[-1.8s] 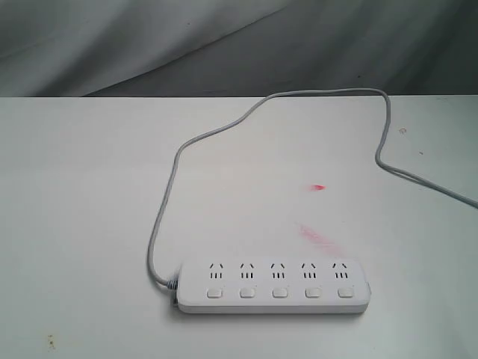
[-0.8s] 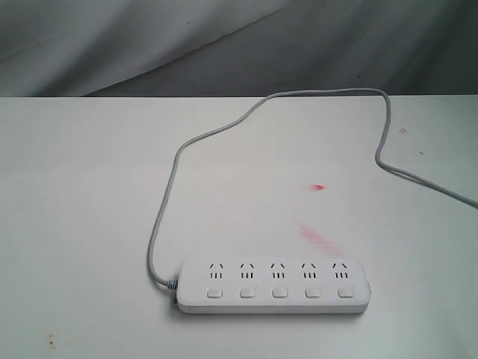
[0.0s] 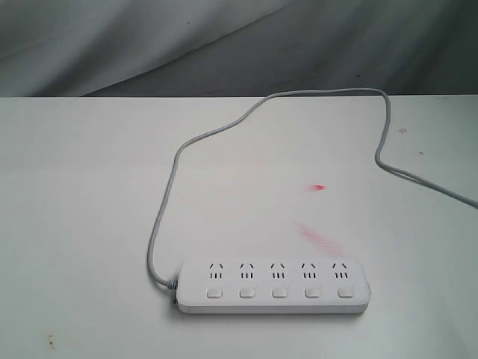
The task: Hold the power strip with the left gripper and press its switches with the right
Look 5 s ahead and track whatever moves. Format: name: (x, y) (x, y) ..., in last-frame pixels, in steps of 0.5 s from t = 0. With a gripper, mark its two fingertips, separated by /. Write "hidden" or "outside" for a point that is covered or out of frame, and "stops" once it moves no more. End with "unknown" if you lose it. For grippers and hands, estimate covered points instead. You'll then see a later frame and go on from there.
left gripper: outside (9, 54)/(7, 69) (66, 119)/(63, 135) (85, 161)/(79, 186) (105, 204)/(94, 238) (125, 246)/(110, 289) (153, 245)/(141, 291) (182, 244)/(172, 293) (200, 242)/(192, 295) (201, 235)/(194, 294) (204, 238)/(195, 301)

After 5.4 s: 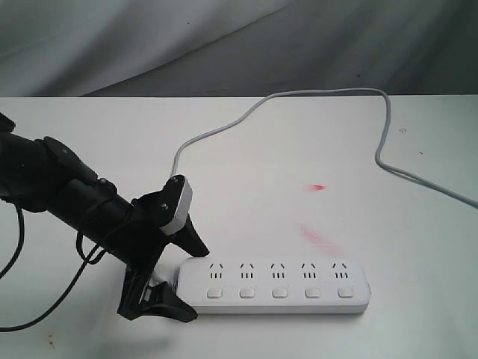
right gripper: outside outside outside outside outside outside outside (400, 17)/(403, 28) (355, 72)/(359, 82) (277, 166)/(281, 175) (229, 217)/(229, 229)

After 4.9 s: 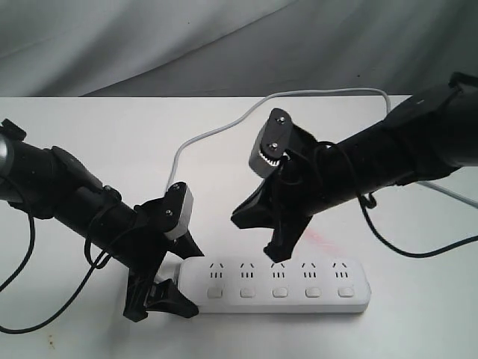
right gripper: (232, 215)/(235, 224) (218, 217)/(206, 251) (217, 226)/(207, 267) (215, 235)/(206, 280) (211, 244)/(202, 289) (212, 241)/(202, 285) (213, 242)/(201, 285) (214, 228)/(203, 273) (223, 209)/(215, 257) (237, 232)/(229, 278) (244, 241)/(237, 285)

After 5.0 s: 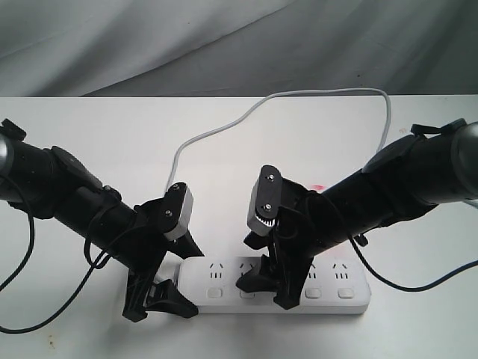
right gripper: (244, 241)/(237, 285) (246, 243)/(238, 286) (249, 242)/(240, 284) (248, 241)/(239, 283) (254, 230)/(246, 274) (269, 219)/(263, 264) (271, 243)/(265, 288) (271, 244)/(263, 288) (276, 236)/(267, 279) (276, 243)/(269, 285) (276, 248)/(266, 289)

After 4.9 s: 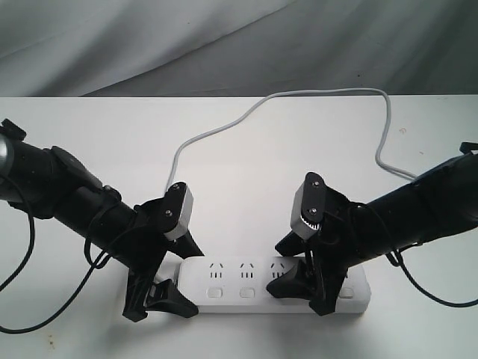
right gripper: (276, 248)/(267, 289) (276, 248)/(266, 288) (278, 244)/(267, 283) (300, 198)/(290, 239) (321, 221)/(311, 259) (312, 242)/(304, 281) (310, 245)/(301, 284) (309, 243)/(298, 282) (310, 244)/(299, 281) (320, 241)/(308, 281) (317, 246)/(308, 287)

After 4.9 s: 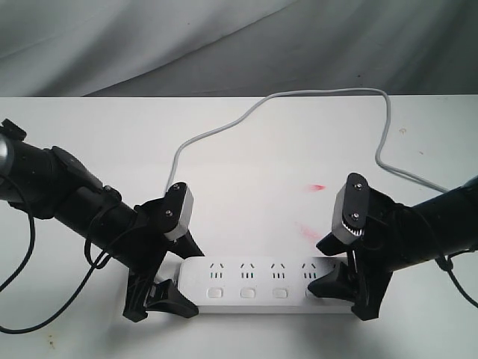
right gripper: (317, 246)/(308, 288) (318, 244)/(308, 285) (311, 247)/(300, 286) (336, 215)/(322, 252) (360, 183)/(345, 218) (376, 169)/(361, 202) (358, 215)/(353, 247) (342, 224)/(338, 262) (336, 216)/(333, 257) (339, 223)/(334, 266) (341, 230)/(336, 274)

